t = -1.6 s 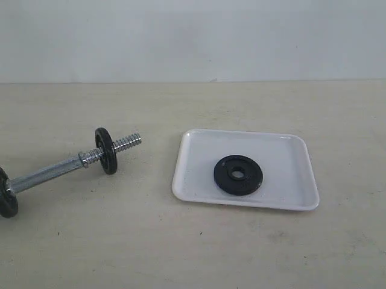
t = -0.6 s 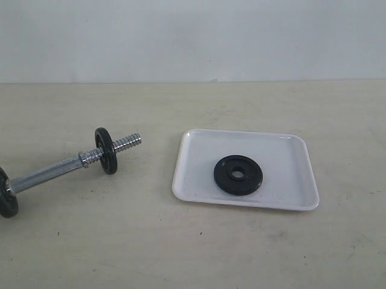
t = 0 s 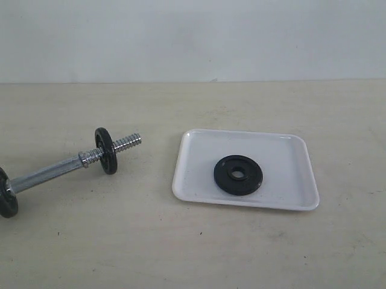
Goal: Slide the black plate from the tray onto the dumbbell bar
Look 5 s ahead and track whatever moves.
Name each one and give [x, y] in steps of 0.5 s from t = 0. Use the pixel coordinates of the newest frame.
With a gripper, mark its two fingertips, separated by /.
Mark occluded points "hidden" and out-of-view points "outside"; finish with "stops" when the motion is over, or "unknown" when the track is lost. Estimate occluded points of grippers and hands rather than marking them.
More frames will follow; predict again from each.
robot's left gripper: outside outside outside outside outside outside outside outside/[1, 86] [35, 113]/[37, 115] [37, 151]/[38, 153] [43, 171]/[44, 173]
robot's right gripper: outside outside outside outside outside outside outside [357, 118]/[357, 118] [319, 126]/[319, 126] [317, 102]/[317, 102] [317, 96]/[317, 96]

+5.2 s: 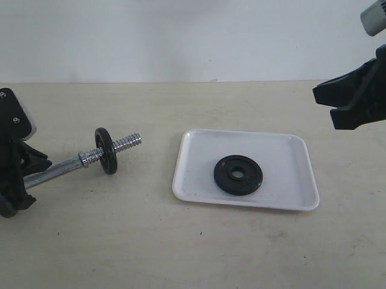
robot's left gripper: [44, 165]/[46, 169] [41, 156]/[58, 181] [46, 159]/[63, 187] [44, 160]/[61, 188] [47, 165]/[63, 193] [51, 163]/[66, 190] [56, 166]/[71, 192] [57, 173]/[66, 189] [58, 175]/[66, 188] stops

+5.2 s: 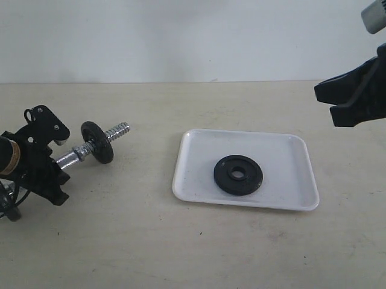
chrome dumbbell bar with two plates: [51, 169] [59, 169] [66, 169] [64, 170] [63, 160] [68, 161] [78, 167] [81, 168] stops
robot's left gripper: [56, 176]/[64, 185] [68, 173]/[77, 180] [76, 172]/[85, 178] [72, 168]/[82, 175] [70, 157]/[79, 164] [72, 150]/[82, 157] [98, 156]/[107, 164] stops
robot's right gripper: [317, 93]/[317, 93] [318, 92]/[318, 92] [318, 92]/[318, 92] [314, 101]/[314, 101] [306, 115]/[306, 115] [306, 115]/[306, 115] [287, 125]/[287, 125] [267, 166]/[267, 166] [238, 168]/[247, 159] [218, 164]/[247, 140] [219, 168]/[253, 145]

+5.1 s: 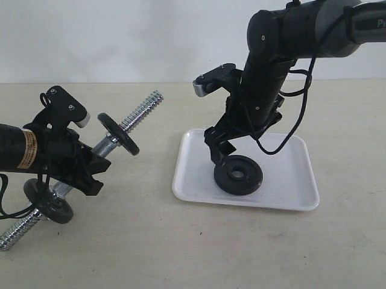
robot's right gripper: [217, 164]/[251, 142] [213, 161]/[250, 136] [213, 164]/[255, 142] [215, 188]/[255, 166] [209, 185]/[249, 163] [211, 186]/[250, 163] [214, 193]/[252, 170] [214, 194]/[253, 171] [218, 193]/[252, 172] [219, 194]/[253, 173] [218, 192]/[250, 170]

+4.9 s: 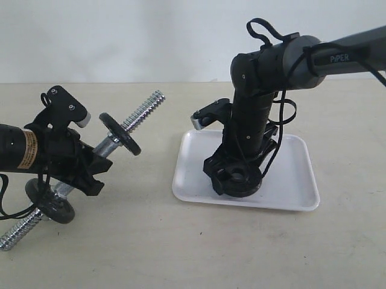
black weight plate: [238, 177] [234, 173] [236, 175] [239, 166] [241, 157] [225, 140] [215, 93] [204, 89] [206, 82] [204, 82] [201, 84]
chrome dumbbell bar with two plates: [84, 168] [85, 167] [85, 167] [85, 168] [86, 168] [87, 171] [91, 171] [95, 171] [100, 172] [102, 170] [103, 168]
robot's left gripper: [100, 155]/[109, 164] [101, 155]/[110, 164] [101, 155]/[110, 164] [101, 155]/[110, 164] [101, 155]/[110, 164] [103, 159]/[111, 168] [106, 159]/[114, 168] [114, 160]/[121, 170] [119, 160]/[126, 170] [122, 159]/[128, 170] [125, 157]/[131, 168]
robot's right gripper: [219, 193]/[251, 171] [216, 190]/[247, 167] [217, 190]/[248, 167] [219, 187]/[250, 163] [222, 173]/[253, 148] [209, 154]/[241, 130] [202, 93]/[233, 88] [184, 81]/[211, 81] [190, 79]/[216, 84] [190, 79]/[215, 83] [182, 84]/[206, 91]

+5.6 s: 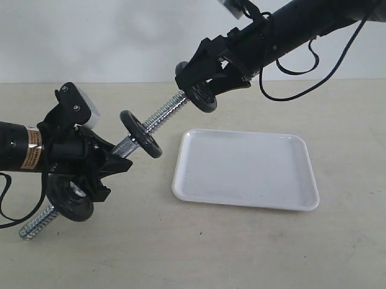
black weight plate: [196, 87] [189, 89] [183, 95] [181, 96] [181, 95] [181, 94] [185, 92] [193, 89] [193, 90] [188, 94] [183, 98]
chrome dumbbell bar with two plates: [105, 166] [101, 166] [97, 167] [95, 167] [95, 168] [95, 169] [96, 169] [97, 168] stops
robot's left gripper: [123, 154]/[130, 164] [114, 155]/[121, 165] [112, 155]/[120, 165] [112, 155]/[120, 165] [112, 156]/[120, 165] [113, 157]/[120, 166] [114, 157]/[121, 168] [115, 157]/[121, 168] [114, 155]/[121, 166] stops
robot's right gripper: [179, 82]/[203, 92] [165, 91]/[190, 100] [165, 94]/[189, 101] [164, 93]/[188, 100] [164, 91]/[187, 97] [164, 91]/[187, 97] [180, 84]/[202, 92] [179, 84]/[202, 92] [179, 82]/[202, 93] [168, 92]/[192, 103] [167, 93]/[191, 103]

